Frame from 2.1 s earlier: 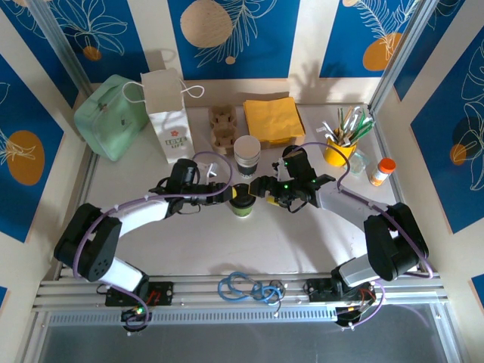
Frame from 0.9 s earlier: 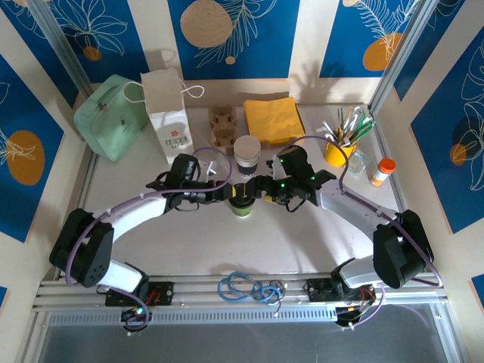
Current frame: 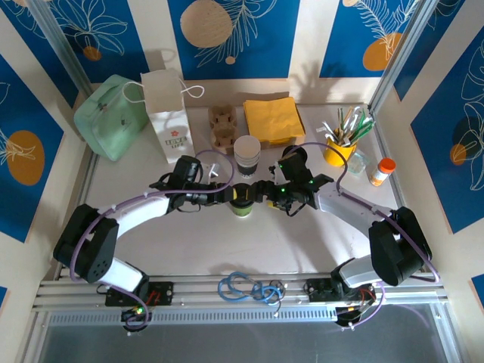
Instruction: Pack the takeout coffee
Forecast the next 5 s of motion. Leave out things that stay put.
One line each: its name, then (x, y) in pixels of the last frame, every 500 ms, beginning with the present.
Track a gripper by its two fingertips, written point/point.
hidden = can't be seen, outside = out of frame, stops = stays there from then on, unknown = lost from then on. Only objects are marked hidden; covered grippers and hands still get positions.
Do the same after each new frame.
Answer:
green coffee cup with black lid: (242, 200) (242, 200) (242, 200) (242, 200) (242, 200) (242, 200) (241, 200) (241, 200) (243, 199) (261, 193) (306, 182)
robot's left gripper: (228, 199)/(236, 197) (228, 198)/(236, 197) (226, 196)/(236, 194) (198, 183)/(214, 181) (161, 190)/(184, 185) (161, 192)/(184, 186) (161, 192)/(184, 186) (161, 193)/(184, 187) stops
robot's right gripper: (251, 198)/(269, 203) (250, 197)/(269, 203) (249, 188)/(268, 194) (240, 186)/(263, 187) (230, 192)/(258, 185) (231, 196)/(257, 188) (231, 196)/(253, 189) (232, 196)/(253, 189) (233, 197)/(253, 190) (251, 189)/(271, 184) (302, 176)/(324, 176)

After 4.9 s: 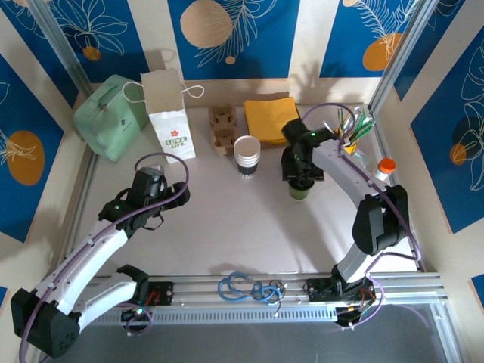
green coffee cup with black lid: (301, 183) (325, 180) (340, 176) (342, 174) (342, 175) (342, 175) hidden (342, 175) stops
robot's left gripper: (160, 196)/(183, 190) (160, 198)/(182, 191) (159, 198)/(182, 191) (160, 198)/(182, 191) (159, 198)/(181, 190) (161, 194)/(183, 186) (173, 184)/(190, 177) (190, 161)/(206, 155) (201, 148)/(215, 143) (209, 143)/(221, 138) (210, 147)/(218, 144)
robot's right gripper: (292, 178)/(313, 178) (325, 171)/(346, 175) (336, 168)/(356, 174) (335, 165)/(357, 174) (336, 159)/(362, 168) (328, 148)/(352, 159) (275, 174)/(297, 178) (263, 193)/(284, 195) (260, 196)/(281, 196) (265, 195)/(287, 197) (266, 194)/(287, 197)

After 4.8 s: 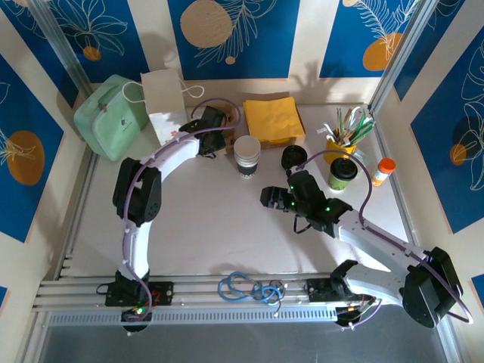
brown pulp cup carrier: (224, 128) (224, 128) (224, 128) (225, 126) (227, 124) (226, 121) (221, 113) (216, 109) (224, 134) (243, 156) (249, 161)
robot's left gripper: (208, 147)/(218, 143) (212, 147)/(218, 145) (212, 145)/(218, 143) (214, 145)/(217, 143) (214, 139)/(215, 138) (212, 132)/(212, 132) (207, 121)/(208, 121) (194, 117)/(194, 117) (199, 145)/(200, 145) (219, 161)/(219, 161) (228, 163)/(228, 163)
robot's right gripper: (266, 194)/(287, 197) (266, 195)/(287, 198) (266, 196)/(286, 199) (266, 196)/(286, 199) (266, 195)/(287, 199) (266, 196)/(287, 199) (266, 195)/(287, 199) (267, 193)/(287, 197) (265, 153)/(287, 152) (250, 165)/(272, 157) (249, 168)/(268, 158)

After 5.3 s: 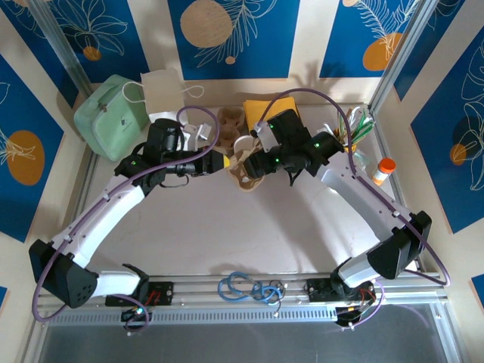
brown pulp cup carrier: (250, 161) (250, 160) (250, 158) (250, 157) (251, 159) (256, 165) (261, 174) (261, 179) (262, 181) (261, 183) (261, 187)
white paper takeout bag: (169, 116) (169, 116) (169, 116) (169, 116) (169, 116) (169, 116) (169, 116) (169, 116) (168, 116) (168, 124) (173, 150)
robot's left gripper: (229, 163)/(229, 163) (229, 162)/(229, 162) (230, 161)/(230, 161) (230, 160)/(230, 160) (230, 160)/(230, 160) (186, 139)/(196, 134) (139, 112)/(154, 105) (139, 107)/(151, 104) (142, 106)/(149, 104) (146, 106)/(147, 106) (149, 136)/(149, 136)
robot's right gripper: (250, 166)/(266, 158) (253, 165)/(266, 158) (253, 162)/(267, 155) (252, 161)/(264, 155) (254, 161)/(262, 156) (261, 167)/(269, 163) (264, 177)/(272, 173) (265, 181)/(272, 177) (265, 183)/(273, 179) (265, 186)/(273, 181) (265, 187)/(273, 182)

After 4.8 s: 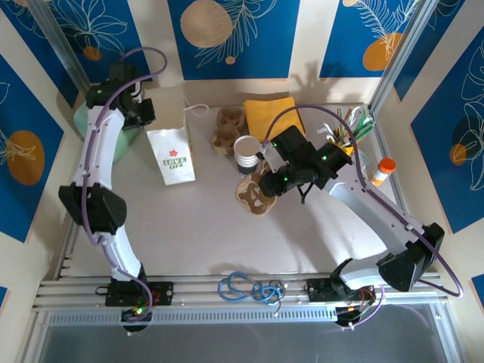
brown pulp cup carrier: (261, 186) (262, 188) (262, 182) (253, 174) (229, 171) (218, 176) (209, 185) (208, 197) (208, 208) (208, 212) (208, 216)
white paper takeout bag: (169, 135) (178, 172) (194, 192) (210, 202) (209, 202) (209, 202) (209, 202) (209, 204) (209, 207) (210, 210) (211, 213)
robot's left gripper: (147, 120)/(147, 120) (155, 159)/(155, 159) (171, 183)/(171, 183) (187, 192)/(187, 192) (181, 191)/(191, 190) (155, 187)/(169, 186) (145, 188)/(160, 186) (145, 189)/(160, 188) (145, 191)/(160, 189) (146, 192)/(161, 191) (152, 192)/(167, 191)
robot's right gripper: (265, 188)/(272, 183) (265, 188)/(273, 183) (264, 181)/(272, 175) (256, 171)/(263, 164) (232, 166)/(239, 157) (221, 170)/(227, 160) (213, 179)/(218, 168) (214, 189)/(219, 179) (215, 200)/(219, 190) (214, 208)/(218, 199) (213, 212)/(217, 203)

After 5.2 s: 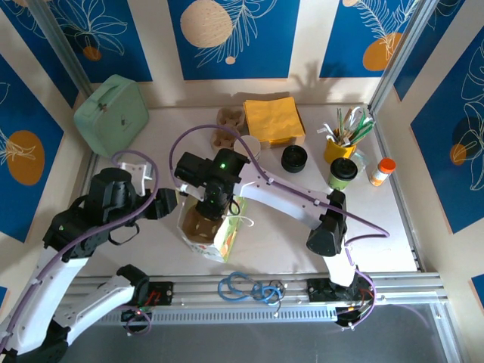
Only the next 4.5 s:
brown pulp cup carrier: (208, 217) (209, 215) (213, 214) (213, 215) (213, 215) (213, 218) (214, 221) stops
robot's left gripper: (161, 194)/(176, 194) (183, 204)/(190, 205) (181, 199)/(183, 200) stops
robot's right gripper: (212, 212)/(217, 203) (215, 211)/(220, 202) (218, 213)/(222, 205) (218, 216)/(222, 208) (217, 216)/(223, 209) (218, 220)/(223, 213) (219, 223)/(224, 216) (220, 226)/(225, 219) (219, 228)/(227, 218) (214, 222)/(225, 208)

